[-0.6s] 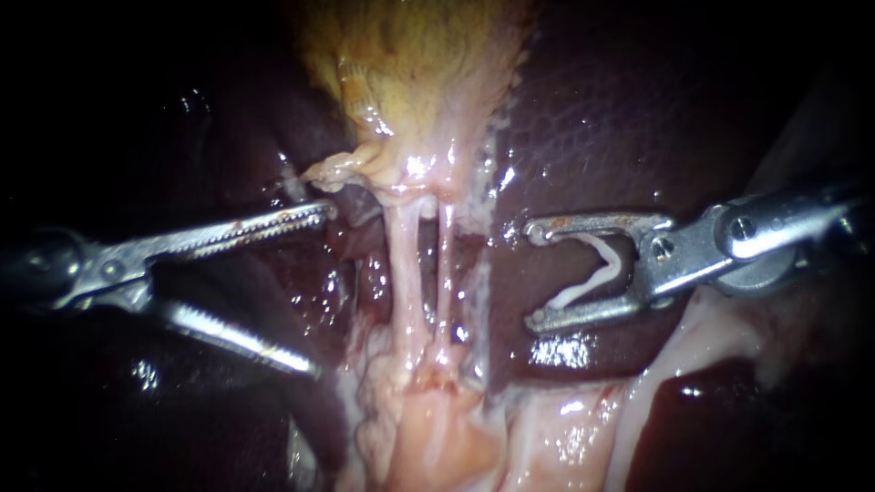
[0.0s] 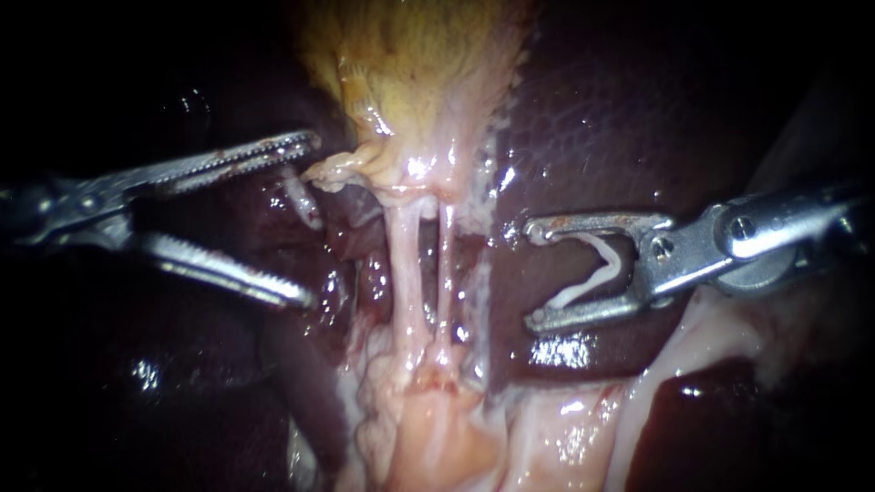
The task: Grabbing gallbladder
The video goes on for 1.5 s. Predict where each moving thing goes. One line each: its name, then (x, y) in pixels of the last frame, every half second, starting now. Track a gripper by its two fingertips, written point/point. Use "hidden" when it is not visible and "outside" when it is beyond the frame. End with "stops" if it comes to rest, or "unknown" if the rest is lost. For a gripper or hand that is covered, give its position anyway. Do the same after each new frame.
left gripper: (317, 139)/(313, 301) (381, 142)/(383, 219) (368, 152)/(367, 189) (360, 157)/(358, 171)

